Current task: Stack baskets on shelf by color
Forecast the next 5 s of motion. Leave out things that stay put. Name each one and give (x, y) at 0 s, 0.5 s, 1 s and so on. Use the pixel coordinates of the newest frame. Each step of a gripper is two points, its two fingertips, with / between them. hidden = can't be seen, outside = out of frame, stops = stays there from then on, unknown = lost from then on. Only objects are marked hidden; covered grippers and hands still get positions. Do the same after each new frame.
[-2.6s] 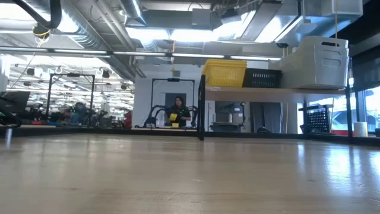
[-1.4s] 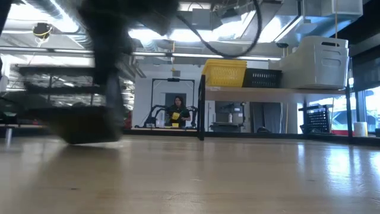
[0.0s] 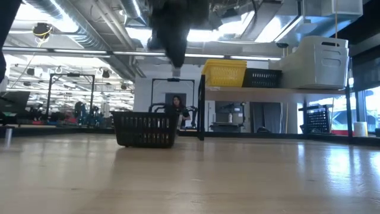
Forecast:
black slotted basket: (145, 129) (145, 129) (145, 129) (145, 129) (145, 129) (145, 129) (155, 129) (174, 62) (197, 10) (231, 7) (246, 23)
right gripper: outside outside outside (194, 59)/(205, 65) (181, 92)/(192, 95) (176, 115)/(190, 119) (180, 129)/(188, 131) (198, 64)/(202, 65) (219, 12)/(223, 13) (245, 7)/(248, 7) (259, 23)/(262, 24)

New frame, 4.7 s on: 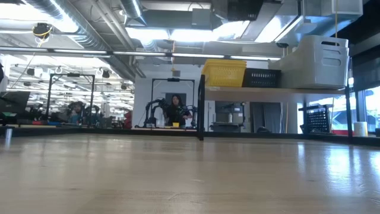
black slotted basket: (244, 5) (247, 34) (249, 53) (249, 54) (249, 55) (248, 57) stops
right gripper: (255, 5)/(258, 5) (262, 36)/(265, 36) (266, 55)/(269, 55) (266, 57)/(269, 57) (266, 58)/(269, 58) (265, 60)/(268, 60) (264, 64)/(267, 64) (263, 63)/(267, 63) (262, 62)/(266, 62) (260, 61)/(265, 61) (258, 59)/(264, 59)

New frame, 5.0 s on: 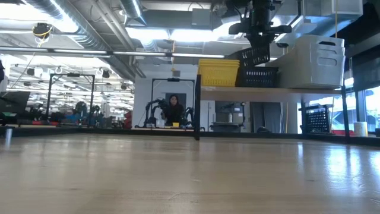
black slotted basket: (247, 59) (247, 61) (254, 61) (256, 58) (258, 72) stops
right gripper: (258, 59)/(264, 59) (258, 60)/(264, 60) (259, 56)/(264, 56) (257, 49)/(263, 49) (256, 40)/(261, 40) outside (326, 40)/(330, 41) (321, 42)/(324, 43) (314, 44)/(317, 45) (310, 45)/(313, 46) outside

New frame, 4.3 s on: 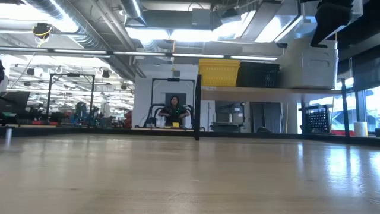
left gripper: outside outside outside outside outside outside outside (95, 40)/(96, 43) (95, 49)/(97, 52) stops
right gripper: (310, 45)/(313, 46) outside outside outside outside outside outside (314, 26)/(316, 23) (309, 41)/(311, 38) (308, 44)/(310, 42) (308, 45)/(310, 42)

